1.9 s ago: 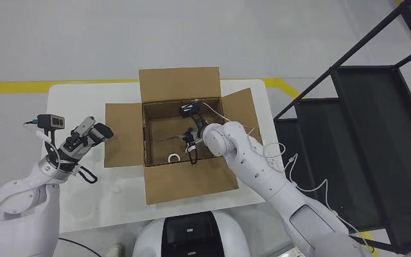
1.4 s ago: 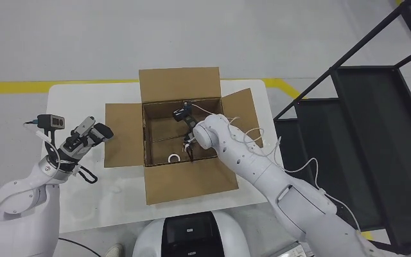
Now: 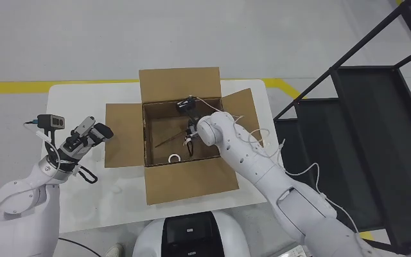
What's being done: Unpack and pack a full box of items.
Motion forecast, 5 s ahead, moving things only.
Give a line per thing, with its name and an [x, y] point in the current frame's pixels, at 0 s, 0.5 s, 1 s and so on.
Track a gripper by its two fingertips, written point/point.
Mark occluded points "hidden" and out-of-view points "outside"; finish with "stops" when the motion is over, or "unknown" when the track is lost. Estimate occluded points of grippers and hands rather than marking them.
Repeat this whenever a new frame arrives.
green T-handle hex key: [175, 136] [177, 136] [176, 136] [176, 136] [176, 136] [176, 136] [176, 135] [175, 133] [178, 127] [184, 128] [188, 134]
small gray metal bracket: [189, 133] [188, 132] [188, 131] [188, 132] [188, 132] [188, 131] [187, 131] [184, 129] [181, 128] stops
robot's right gripper: [188, 129]/[194, 126] [195, 128]/[195, 128] [187, 135]/[206, 125] [191, 132]/[199, 127] [194, 133]/[201, 130] [192, 134]/[199, 131] [194, 133]/[195, 133] [192, 128]/[193, 128] [199, 124]/[200, 124] [207, 121]/[208, 121] [209, 131]/[210, 130]

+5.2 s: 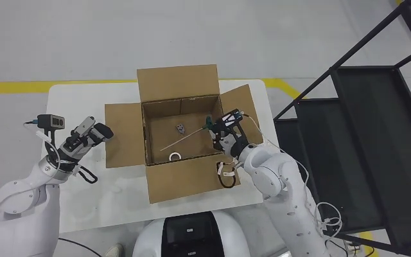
green T-handle hex key: [188, 136] [219, 147] [249, 157] [273, 155] [263, 153] [256, 152] [258, 153] [259, 154] [259, 154] hidden hidden
robot's right gripper: [209, 131]/[210, 130] [223, 133]/[224, 132] [267, 157]/[267, 157] [293, 158]/[293, 158] [280, 156]/[281, 156] [272, 154]/[273, 154] [261, 158]/[285, 156] [267, 151]/[296, 149] [258, 127]/[288, 119] [198, 144]/[228, 121] [182, 150]/[209, 130]

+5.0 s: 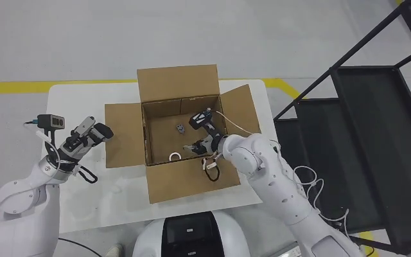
small gray metal bracket: [180, 128] [180, 128] [180, 128] [180, 128] [180, 128] [181, 129] [182, 129] [200, 133] [243, 142] [255, 157] [250, 159]
robot's right gripper: [182, 150]/[209, 130] [182, 150]/[209, 130] [171, 140]/[190, 119] [178, 135]/[185, 127] [180, 134]/[183, 131] [178, 130]/[178, 129] [182, 133]/[183, 132] [198, 136]/[198, 136] [240, 149]/[241, 148] [255, 164]/[255, 164] [250, 163]/[251, 163]

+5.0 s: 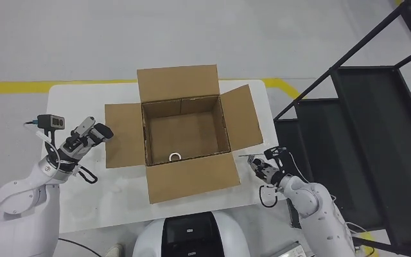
robot's right gripper: [250, 163]/[251, 163] [247, 167]/[247, 167] [243, 168]/[262, 164] [257, 155]/[287, 145] [210, 152]/[244, 123] [169, 145]/[196, 117] stops

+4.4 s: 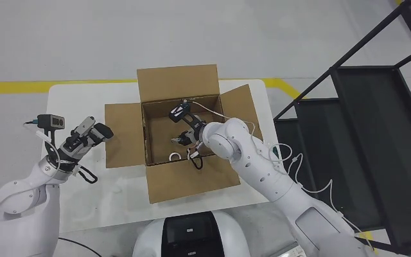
white tape roll: [175, 158] [175, 158] [175, 158] [175, 158] [175, 158] [175, 158] [175, 158] [177, 152] [180, 149] stops
robot's right gripper: [171, 143]/[196, 120] [171, 143]/[196, 120] [172, 147]/[195, 121] [176, 156]/[192, 127] [178, 159]/[189, 129] [175, 159]/[181, 134] [174, 160]/[180, 138] [177, 149]/[177, 149] [175, 141]/[175, 141] [173, 154]/[181, 132] [175, 149]/[179, 138]

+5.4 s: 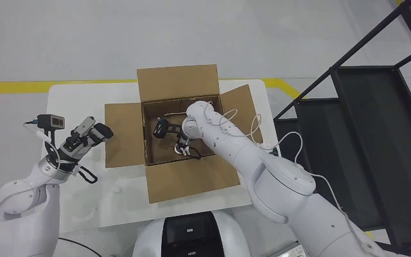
white tape roll: [180, 149] [178, 141] [175, 134] [176, 136] [178, 138] [182, 141] [197, 146] [213, 152] [236, 161] [258, 168] [262, 169]
robot's right gripper: [178, 150]/[182, 138] [180, 144]/[180, 144] [176, 131]/[176, 130] [177, 134]/[177, 134] [180, 135]/[180, 134] [180, 135]/[180, 134] [179, 135]/[180, 134] [208, 145]/[208, 144] [240, 164]/[240, 163] [259, 165]/[259, 165] [265, 167]/[266, 166]

